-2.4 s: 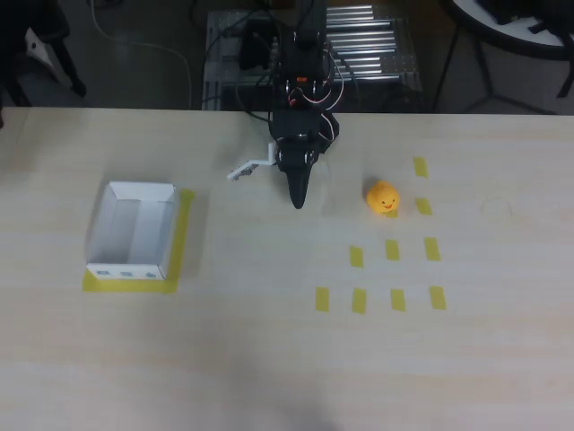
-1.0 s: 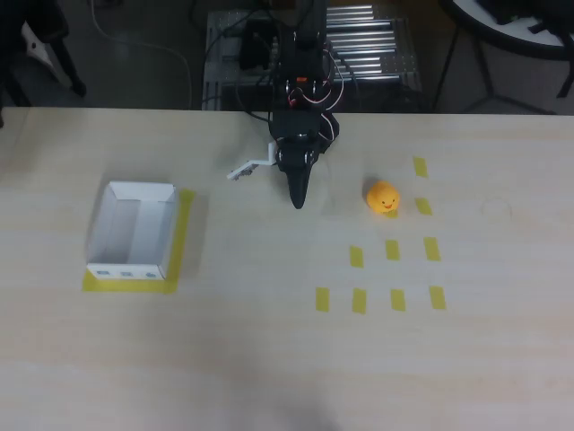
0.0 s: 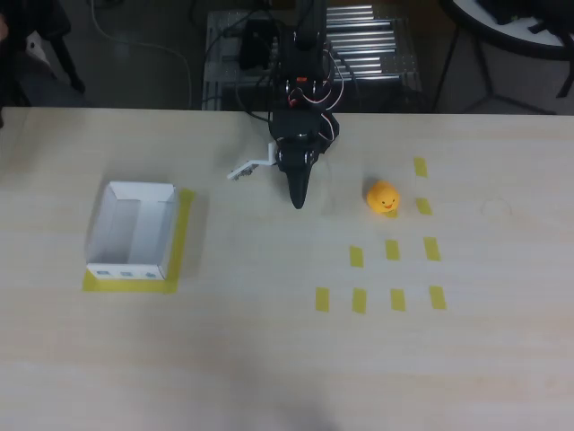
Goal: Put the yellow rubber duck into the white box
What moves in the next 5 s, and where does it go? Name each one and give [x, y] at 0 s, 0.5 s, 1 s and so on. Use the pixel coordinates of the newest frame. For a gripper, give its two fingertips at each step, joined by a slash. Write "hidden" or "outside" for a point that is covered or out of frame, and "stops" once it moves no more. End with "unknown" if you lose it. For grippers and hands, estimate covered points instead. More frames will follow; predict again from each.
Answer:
yellow rubber duck: [383, 198] [383, 198] [383, 198] [383, 198] [383, 198] [383, 198] [383, 198] [383, 198] [383, 198] [376, 198] [356, 204]
gripper: [299, 210]/[299, 210] [300, 210]/[300, 210] [303, 190]/[303, 190] [336, 179]/[361, 194] [362, 169]/[414, 185] [366, 181]/[417, 198] [363, 185]/[413, 202] [362, 189]/[411, 207] [363, 194]/[407, 210] [369, 199]/[381, 204] [351, 208]/[357, 213]

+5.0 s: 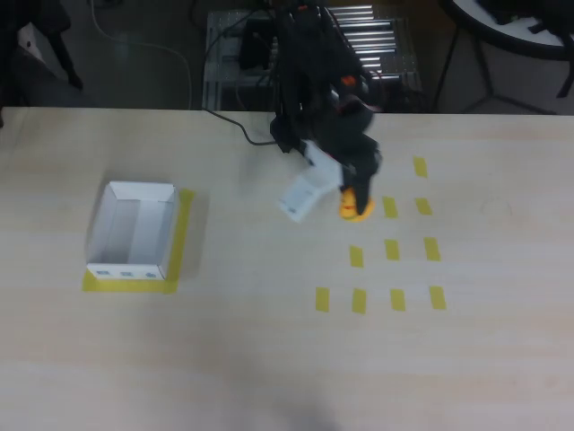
yellow rubber duck: [356, 204] [182, 166] [148, 183] [135, 199] [135, 209] [131, 217] [119, 238] [117, 250] [119, 253] stops
gripper: [351, 208]/[357, 213] [176, 170]/[172, 170] [145, 185]/[139, 187] [133, 201]/[127, 204] [134, 211]/[128, 216] [131, 214]/[120, 224] [128, 215]/[114, 229] [127, 206]/[124, 207] [277, 174]/[277, 174] [302, 206]/[302, 206] [302, 206]/[302, 206]

